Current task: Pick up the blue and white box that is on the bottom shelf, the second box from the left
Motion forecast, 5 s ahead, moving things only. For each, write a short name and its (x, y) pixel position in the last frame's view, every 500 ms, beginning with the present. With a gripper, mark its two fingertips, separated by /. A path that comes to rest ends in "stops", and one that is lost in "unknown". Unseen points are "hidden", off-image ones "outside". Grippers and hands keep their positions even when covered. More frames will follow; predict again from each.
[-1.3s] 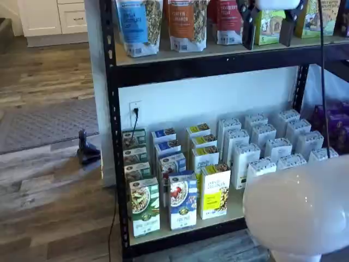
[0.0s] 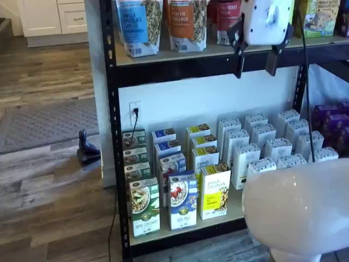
white gripper with black fingers: (238, 77)/(272, 75) (234, 99)/(266, 96) (228, 123)/(259, 120) (223, 142)/(252, 139) (217, 161)/(244, 158) (211, 175)/(238, 170) (205, 184)/(232, 179) (199, 185)/(225, 179) (193, 182)/(219, 177) (190, 182)/(215, 177) (187, 183)/(210, 179)

